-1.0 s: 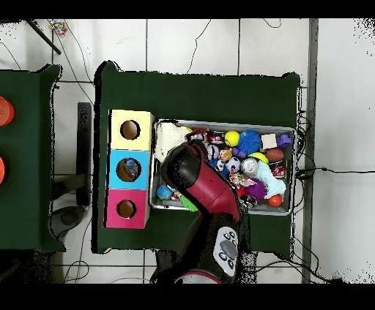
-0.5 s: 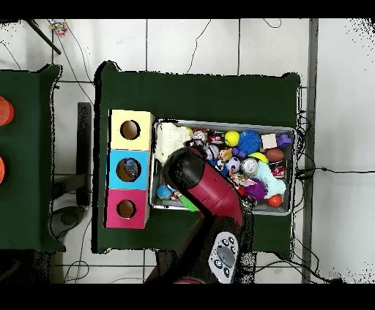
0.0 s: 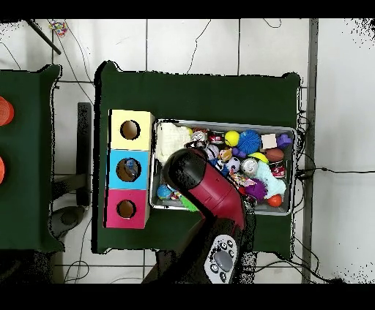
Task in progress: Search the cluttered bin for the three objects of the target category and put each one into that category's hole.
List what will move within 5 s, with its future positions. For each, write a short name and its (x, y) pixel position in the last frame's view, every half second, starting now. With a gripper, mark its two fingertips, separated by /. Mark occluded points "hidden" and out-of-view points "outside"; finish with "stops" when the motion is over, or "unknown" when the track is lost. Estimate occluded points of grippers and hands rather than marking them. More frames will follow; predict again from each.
gripper: (204, 148)/(207, 159) (197, 136)/(201, 147) (184, 125)/(189, 135) (180, 121)/(185, 132) (185, 127)/(190, 138) (190, 140)/(194, 151) (185, 156)/(189, 167) (181, 165)/(184, 175) (179, 170)/(183, 181) (177, 179)/(182, 189) (177, 187)/(182, 197)

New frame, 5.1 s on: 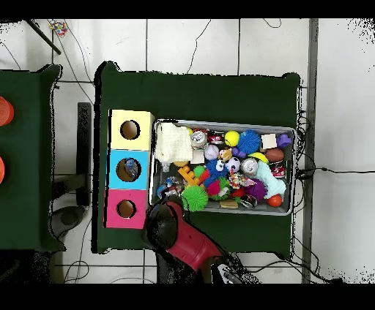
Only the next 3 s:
gripper: (179, 188)/(183, 198) (181, 190)/(184, 200) (179, 192)/(183, 202) (174, 186)/(178, 196) (171, 183)/(174, 193) (173, 176)/(176, 186) (184, 169)/(186, 179)

